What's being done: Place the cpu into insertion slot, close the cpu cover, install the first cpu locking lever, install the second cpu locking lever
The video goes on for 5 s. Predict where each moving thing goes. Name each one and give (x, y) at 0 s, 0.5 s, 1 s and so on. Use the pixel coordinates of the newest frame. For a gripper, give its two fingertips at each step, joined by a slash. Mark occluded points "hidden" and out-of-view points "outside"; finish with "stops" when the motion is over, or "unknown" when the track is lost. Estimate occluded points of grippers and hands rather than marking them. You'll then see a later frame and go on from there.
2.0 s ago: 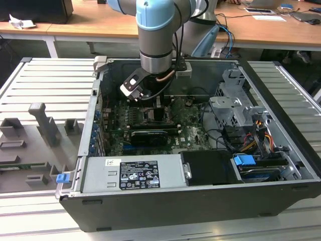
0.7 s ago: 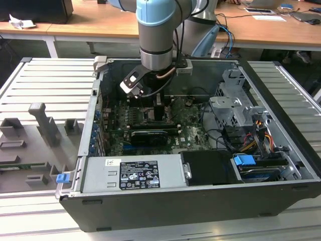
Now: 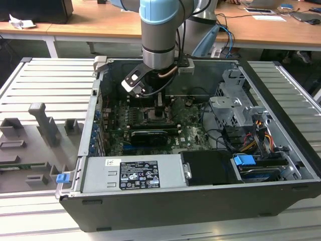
gripper: (159, 118)/(159, 113) (159, 115)/(159, 115) (159, 115)/(159, 115) (159, 114)/(159, 114) (159, 110)/(159, 110) (160, 109)/(160, 109) (161, 109)/(161, 109) (161, 106)/(161, 106) (161, 103)/(161, 103) stops

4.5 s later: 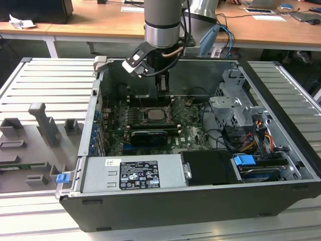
gripper: (162, 102)/(162, 102) (162, 102)/(162, 102) (163, 102)/(163, 102) (163, 100)/(163, 100) (163, 98)/(163, 98) (167, 98)/(167, 98) (168, 98)/(168, 98) (169, 98)/(169, 98) (170, 98)/(170, 98) (171, 98)/(171, 98) (173, 98)/(173, 98)

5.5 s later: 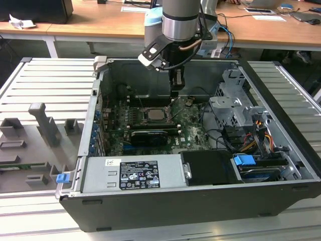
gripper: (175, 98)/(175, 98) (177, 98)/(176, 98) (179, 98)/(179, 98) (180, 98)/(180, 98) (180, 98)/(180, 98) (181, 98)/(181, 98) (185, 99)/(185, 99) (187, 101)/(187, 100) (189, 103)/(189, 103) (189, 104)/(188, 104) (186, 105)/(186, 104)

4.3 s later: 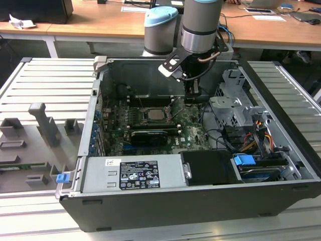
metal CPU socket cover: (170, 108) (170, 108) (170, 108) (170, 108) (170, 108) (170, 108) (169, 107) (168, 107) (167, 107) (164, 107) (160, 108)
gripper: (189, 104)/(189, 104) (187, 105)/(187, 104) (186, 105)/(186, 104) (185, 105)/(185, 104) (184, 105)/(184, 105) (184, 105)/(184, 105) (182, 105)/(182, 105) (181, 105)/(181, 105) (179, 105)/(179, 105) (175, 106)/(175, 106) (172, 108)/(172, 107)

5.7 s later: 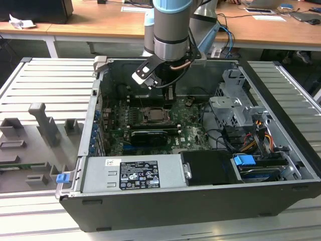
gripper: (167, 110)/(167, 110) (160, 113)/(160, 112) (157, 114)/(157, 114) (154, 114)/(154, 114) (152, 116)/(152, 116) (152, 117)/(152, 117) (154, 116)/(154, 115) (155, 112)/(155, 112) (157, 112)/(157, 112) stops

